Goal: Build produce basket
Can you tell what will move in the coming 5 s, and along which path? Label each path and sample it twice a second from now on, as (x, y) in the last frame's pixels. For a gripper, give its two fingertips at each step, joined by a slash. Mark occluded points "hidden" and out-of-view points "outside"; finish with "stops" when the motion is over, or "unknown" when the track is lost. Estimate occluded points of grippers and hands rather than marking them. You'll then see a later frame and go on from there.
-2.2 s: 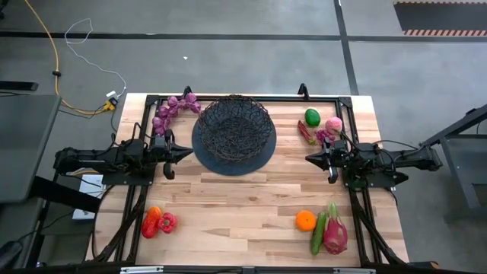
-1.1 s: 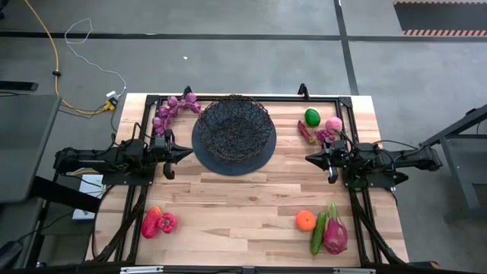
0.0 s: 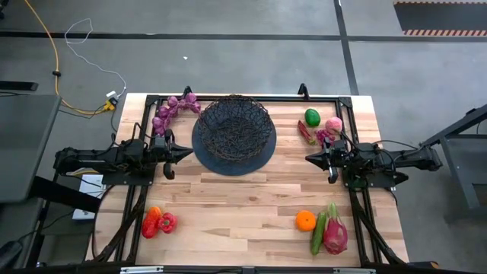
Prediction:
robot's left gripper: (193, 151)/(193, 151) (193, 151)/(193, 151) (193, 152)/(193, 152) (193, 152)/(193, 152) (193, 152)/(193, 152) (193, 151)/(193, 156) (191, 142)/(191, 155) (195, 135)/(196, 149) (197, 125)/(200, 138) (197, 124)/(200, 137) (194, 118)/(199, 130)
robot's right gripper: (305, 158)/(305, 158) (305, 158)/(305, 158) (305, 158)/(305, 158) (305, 158)/(305, 158) (305, 158)/(305, 158) (305, 158)/(305, 158) (305, 158)/(305, 158) (305, 158)/(305, 158) (305, 158)/(305, 158) (318, 140)/(318, 140) (315, 126)/(316, 124)

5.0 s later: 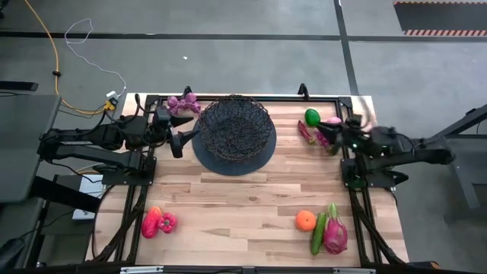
red chili pepper: (306, 132) (306, 132) (306, 132) (306, 132) (306, 132) (305, 130) (292, 117) (268, 106) (253, 117) (247, 122) (247, 122)
robot's left gripper: (194, 118)/(199, 130) (197, 129)/(200, 140) (195, 132)/(196, 144) (194, 130)/(196, 143) (195, 131)/(197, 143) (195, 131)/(197, 142) (192, 120)/(196, 131) (190, 112)/(193, 126) (196, 121)/(195, 134) stops
robot's right gripper: (315, 126)/(316, 124) (304, 138)/(314, 136) (302, 142)/(311, 139) (305, 134)/(315, 131) (304, 136)/(312, 131) (304, 136)/(309, 133) (293, 120)/(295, 119) (255, 111)/(257, 109) (243, 127)/(245, 125) (244, 129)/(248, 123) (242, 122)/(246, 112)

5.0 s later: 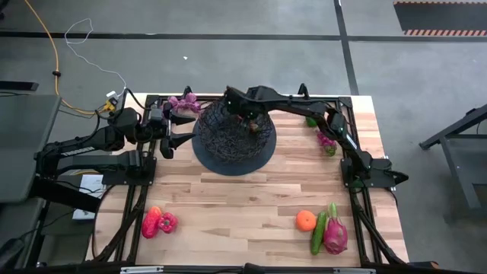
purple grape bunch: (326, 141) (326, 141) (326, 141) (326, 141) (326, 141) (326, 141) hidden hidden hidden (243, 116) (240, 124)
robot's left gripper: (195, 120)/(196, 133) (194, 115)/(196, 128) (193, 111)/(196, 124) stops
robot's right gripper: (242, 122)/(246, 112) (256, 127)/(261, 117) (306, 134)/(316, 129) (323, 145)/(335, 141) (324, 150)/(335, 149) (329, 147)/(333, 147) (321, 123)/(321, 123) (269, 100)/(269, 100) (241, 109)/(241, 109) (245, 116)/(245, 116) (249, 123)/(256, 120)

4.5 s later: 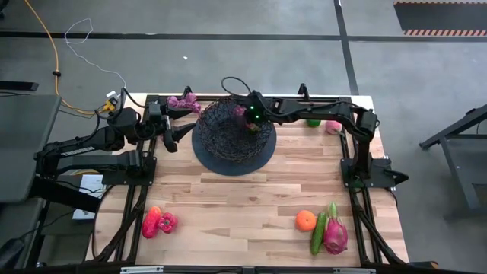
purple grape bunch: (243, 116) (240, 124) (237, 132) stops
string of purple onions: (173, 114) (173, 114) (173, 114) (173, 114) (173, 114) (173, 114) (173, 114) (173, 114) (173, 106) (174, 87) (175, 67)
robot's left gripper: (192, 111)/(196, 124) (192, 110)/(195, 123) (192, 109)/(195, 122) (194, 104)/(201, 113) (170, 101)/(183, 108) (162, 105)/(175, 109) (159, 123)/(172, 122) (162, 137)/(174, 133) (163, 140)/(174, 134) (166, 139)/(172, 136) (160, 109)/(167, 106)
robot's right gripper: (245, 116)/(245, 116) (249, 123)/(256, 120) (269, 130)/(276, 123) (279, 128)/(284, 122) stops

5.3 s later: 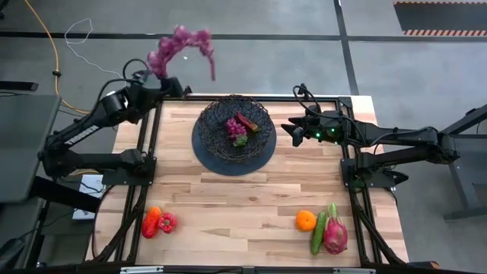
string of purple onions: (180, 50) (227, 81) (235, 89) (233, 95) (232, 104) (232, 113) (234, 116) stops
robot's left gripper: (166, 82)/(173, 80) (206, 102)/(213, 102) (211, 107)/(218, 108) (209, 110)/(216, 110) (208, 131)/(215, 130) (215, 136)/(222, 134) (210, 136)/(219, 136) (203, 131)/(215, 133) (191, 87)/(198, 98) (171, 104)/(170, 119) (181, 104)/(181, 117)
robot's right gripper: (281, 125)/(288, 120) (282, 123)/(288, 119) (282, 121)/(289, 116) (283, 116)/(290, 111) (285, 114)/(292, 109) (285, 113)/(293, 109) (285, 113)/(292, 108) (285, 111)/(293, 107) (285, 104)/(291, 96) (288, 106)/(291, 96) (295, 92)/(304, 89)

